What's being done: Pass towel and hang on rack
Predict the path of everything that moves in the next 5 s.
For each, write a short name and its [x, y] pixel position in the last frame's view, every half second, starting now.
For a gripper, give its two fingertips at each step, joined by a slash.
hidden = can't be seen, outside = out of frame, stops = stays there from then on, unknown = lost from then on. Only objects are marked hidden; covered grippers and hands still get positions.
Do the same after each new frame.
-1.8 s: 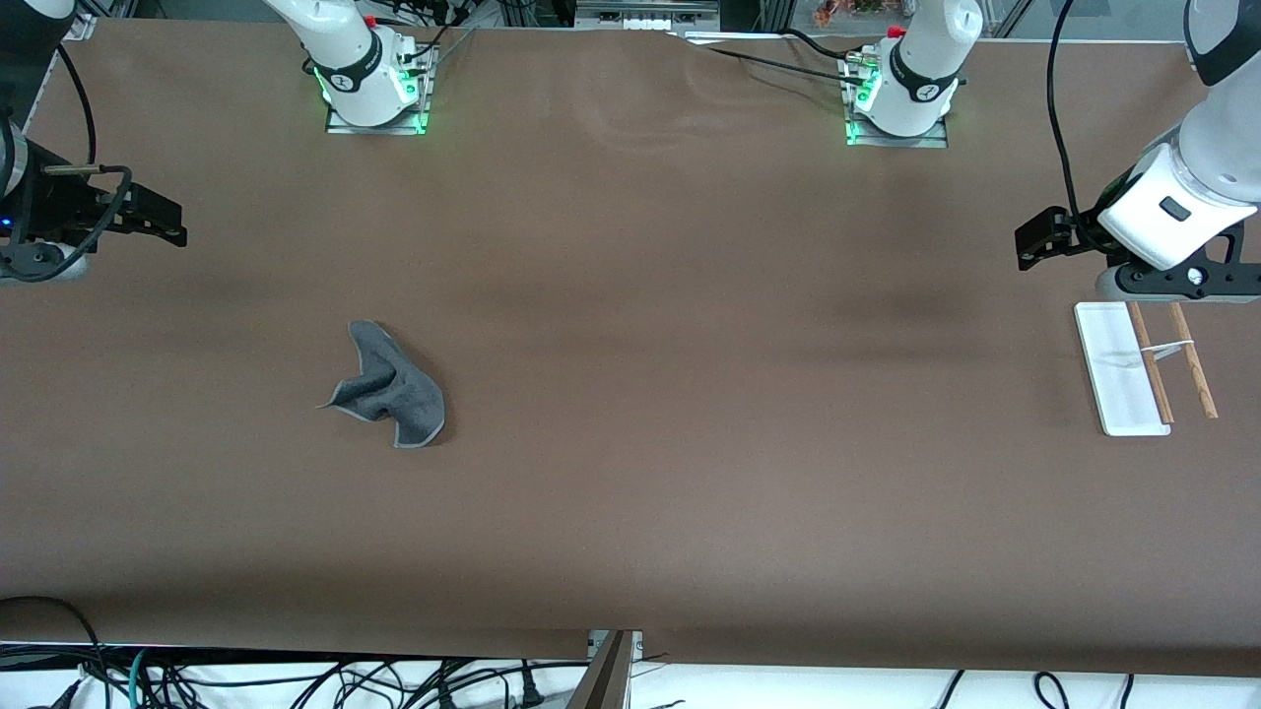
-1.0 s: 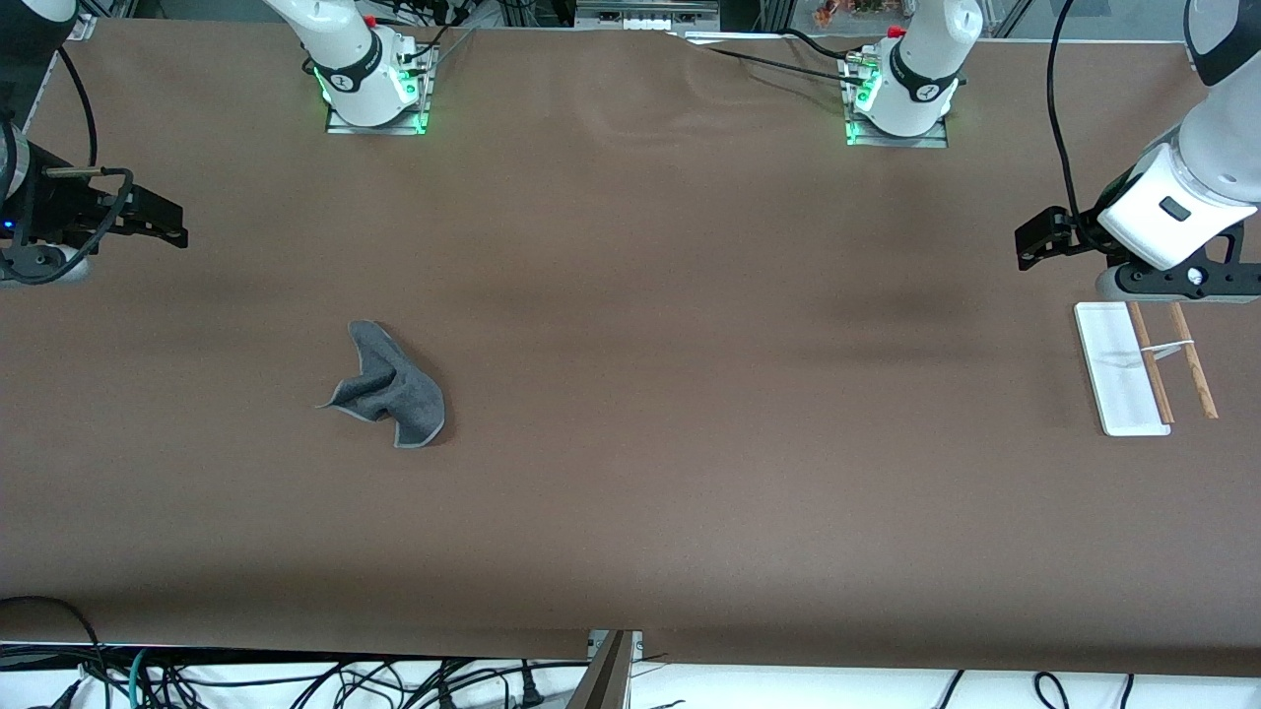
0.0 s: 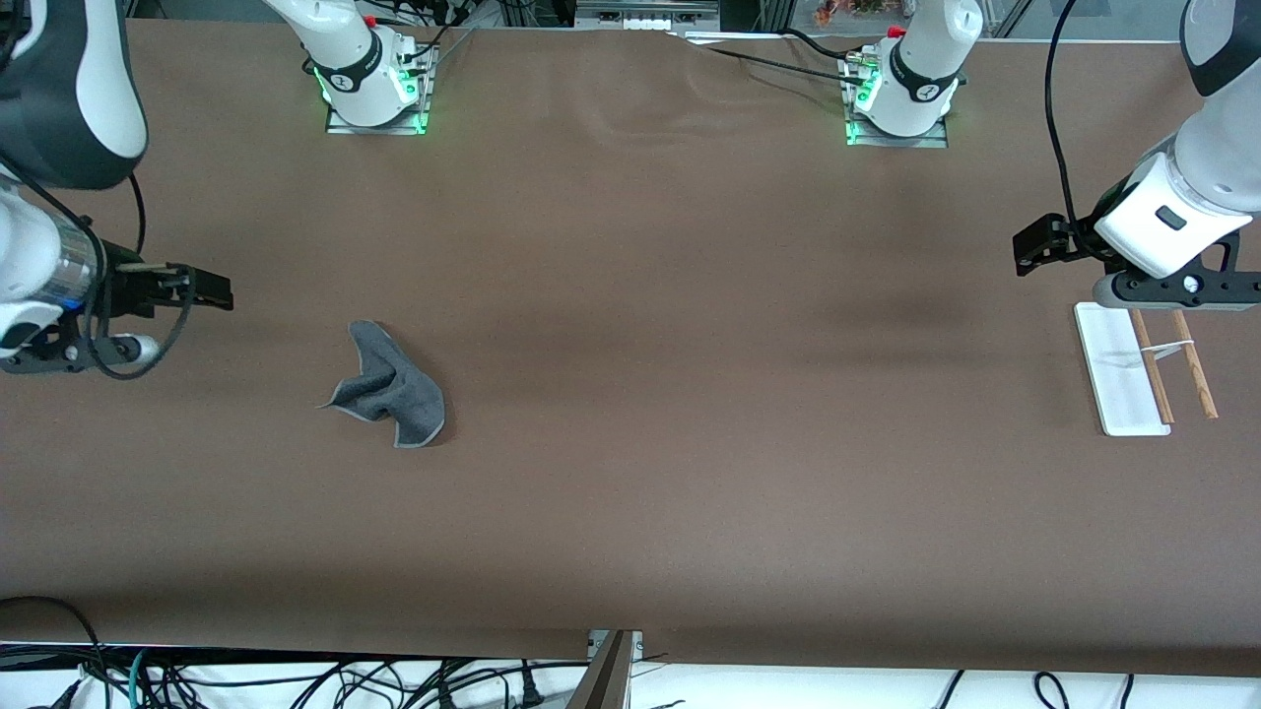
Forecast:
grey towel: [392, 388] [392, 388] [392, 388] [392, 388] [392, 388] [392, 388] [391, 387] [388, 384] [388, 388] [400, 408] [472, 392]
robot's left gripper: [1022, 268]/[1103, 269] [1024, 292]/[1105, 293] [1024, 307]/[1105, 308] stops
robot's right gripper: [154, 309]/[226, 302] [204, 354]/[269, 347] [248, 383]/[305, 377] [273, 398]/[327, 392] [289, 402]/[340, 397] [297, 402]/[343, 398] [310, 402]/[339, 399] [326, 400]/[327, 400] [329, 408]/[330, 408] [342, 388]/[343, 387] [434, 354]/[435, 354]

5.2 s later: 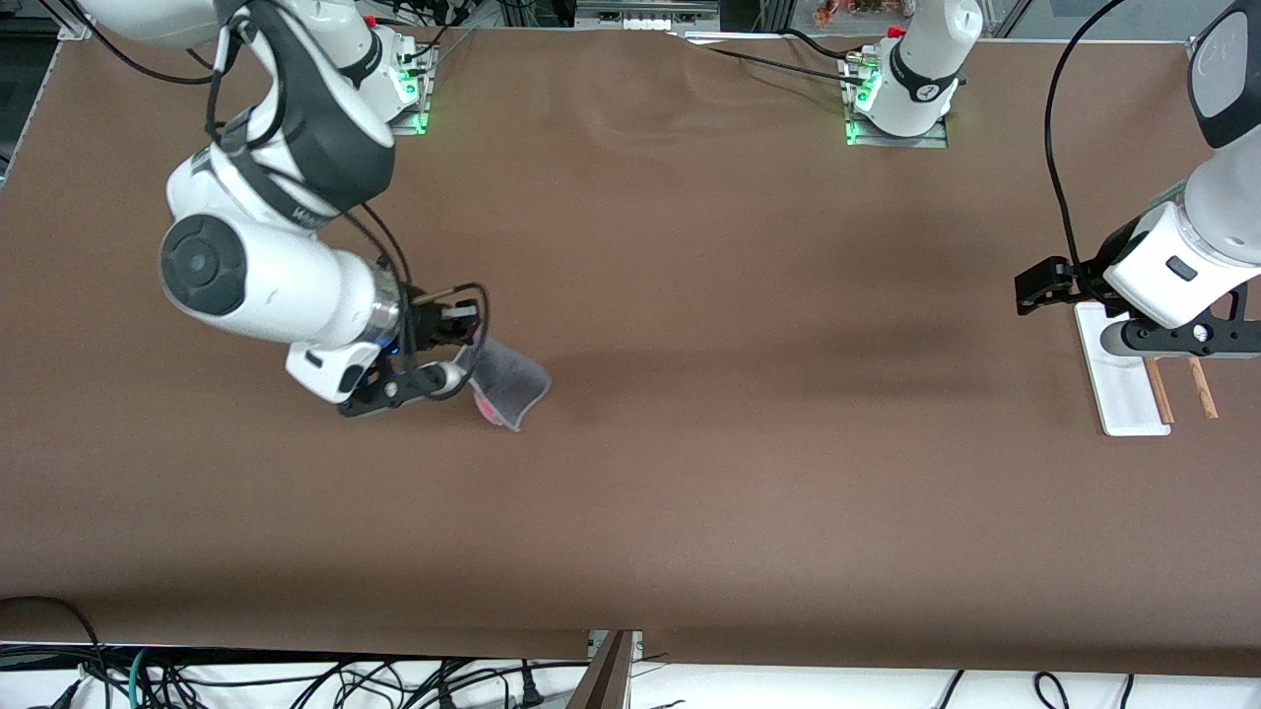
grey towel: [504, 382] [550, 348] [588, 334] [625, 320] [626, 318] [620, 319] [624, 321] [640, 316] stops
robot's left gripper: [1022, 306]/[1102, 308] [1020, 298]/[1100, 305] [955, 296]/[1014, 322] [845, 315]/[875, 360] [752, 301]/[769, 357] [705, 294]/[718, 352] [691, 290]/[703, 346] [659, 285]/[671, 340] [655, 298]/[662, 332] [656, 314]/[656, 316] [659, 319]/[659, 320]
robot's right gripper: [466, 338]/[467, 338] [542, 295]/[542, 295] [589, 270]/[589, 270] [626, 254]/[627, 254] [631, 253]/[632, 252] stops

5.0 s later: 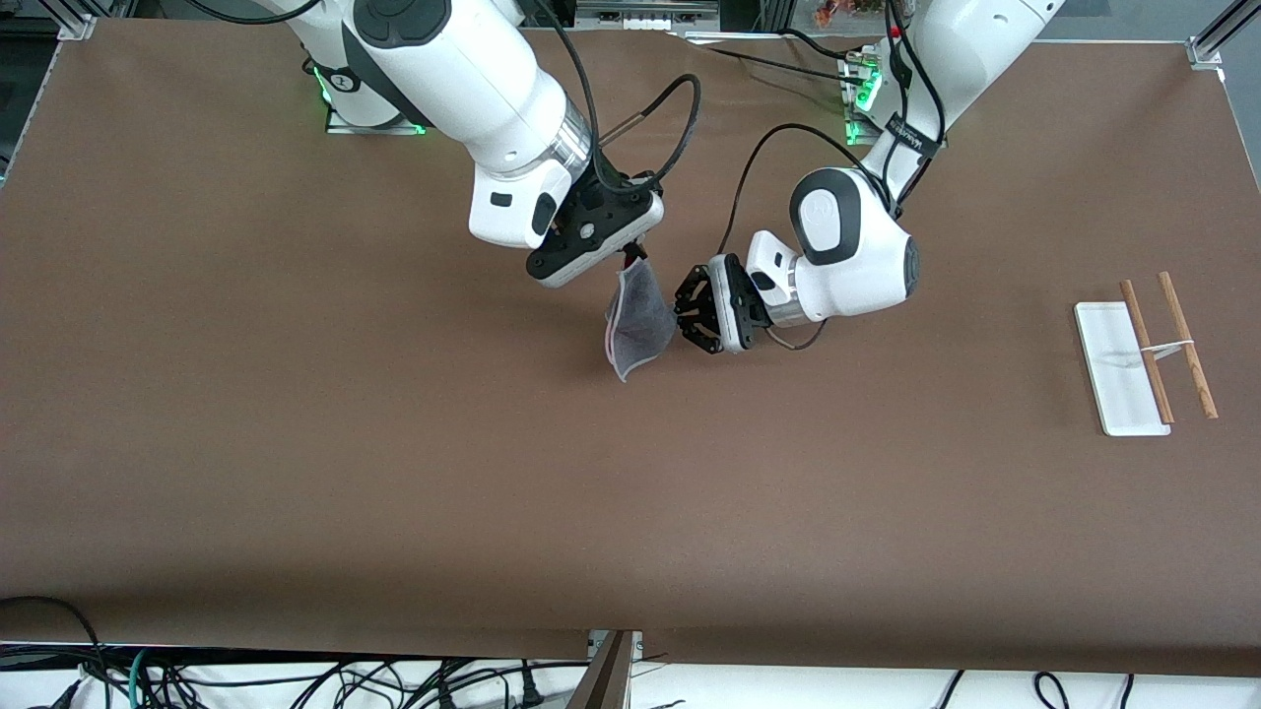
grey towel: [638, 321] [665, 363] [740, 346] [884, 333] [1058, 344] [1157, 317] [1158, 324] [1158, 332] [1150, 335] stops
robot's left gripper: [659, 319]/[659, 321] [682, 323]/[682, 324] [768, 308]/[767, 310] [934, 304]/[934, 305] [1114, 305]/[1114, 307] [1225, 287]/[1226, 289] outside [1248, 333]/[1250, 334] [1239, 322]/outside outside [1246, 295]/outside
robot's right gripper: [637, 256]/[638, 255] [613, 269]/[645, 250] [544, 298]/[614, 263] [393, 339]/[465, 321] [187, 336]/[268, 334] [82, 297]/[168, 300] [67, 273]/[155, 270] [76, 248]/[163, 244] [93, 245]/[178, 242] stops

